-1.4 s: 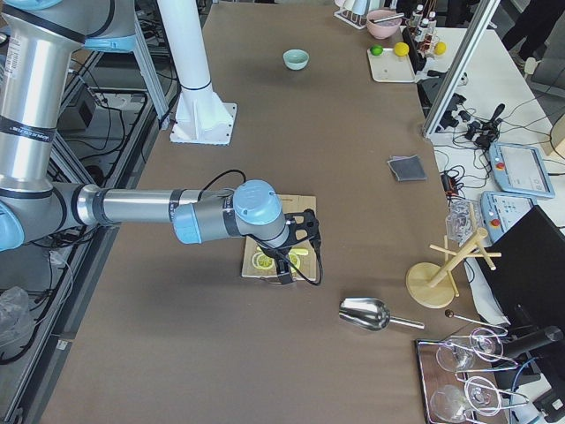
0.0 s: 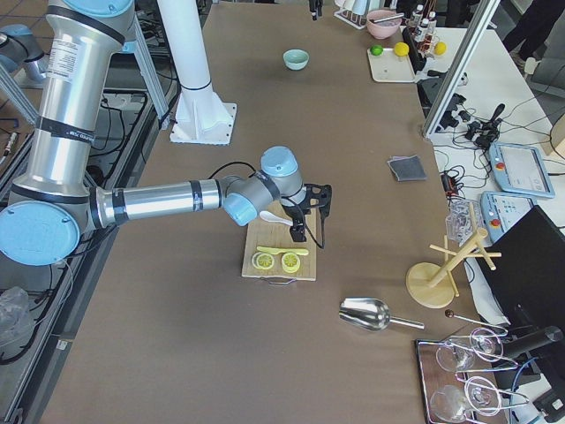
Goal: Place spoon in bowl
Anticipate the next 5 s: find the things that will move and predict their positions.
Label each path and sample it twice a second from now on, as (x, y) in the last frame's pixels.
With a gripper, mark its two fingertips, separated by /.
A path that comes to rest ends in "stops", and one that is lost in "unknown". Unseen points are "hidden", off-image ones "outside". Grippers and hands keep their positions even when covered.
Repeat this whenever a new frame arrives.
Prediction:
mint green bowl: (296, 59) (296, 59) (296, 60) (297, 61) (306, 75) (304, 98) (298, 121) stops
left gripper: (299, 242)/(298, 236) (296, 236)/(295, 230) (295, 233)/(294, 227) (295, 233)/(294, 227) (295, 233)/(294, 227) (295, 233)/(294, 227) (295, 233)/(294, 227) (296, 231)/(295, 225) (287, 229)/(288, 222) (279, 227)/(282, 218) (278, 217)/(281, 209)
right gripper: (314, 20)/(320, 16) (303, 44)/(309, 39) (299, 55)/(304, 51) (300, 58)/(302, 54) (309, 73)/(310, 69) (306, 96)/(307, 91) (302, 115)/(303, 111) (313, 94)/(314, 89) (320, 61)/(323, 56) (327, 27)/(331, 23) (329, 18)/(333, 14)

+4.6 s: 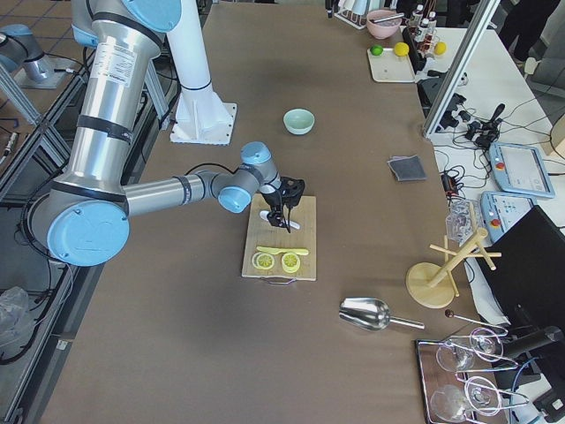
white spoon: (278, 219) (282, 208) (285, 196) (288, 185) (297, 146) (302, 125) (301, 125) (301, 125) hidden hidden hidden
left gripper: (276, 226)/(280, 217) (279, 213)/(282, 206) (281, 200)/(284, 194) (283, 187)/(286, 182) (292, 147)/(295, 143) (298, 124)/(301, 122) (300, 122)/(304, 122) (302, 120)/(308, 123) (311, 143)/(317, 144) (324, 177)/(328, 175) (337, 211)/(339, 206)

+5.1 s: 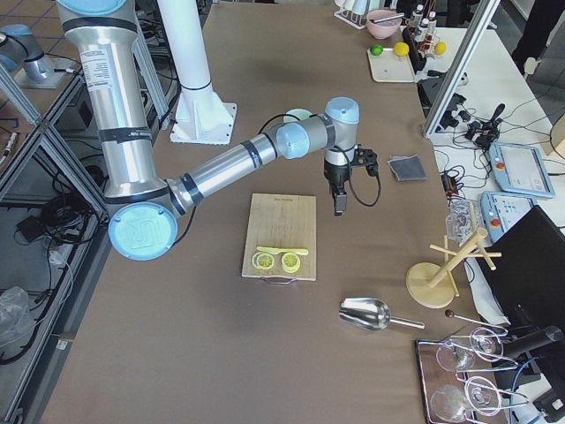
left gripper: (338, 216)/(341, 210) (311, 259)/(313, 253) (285, 302)/(285, 297) (277, 312)/(277, 307) stops

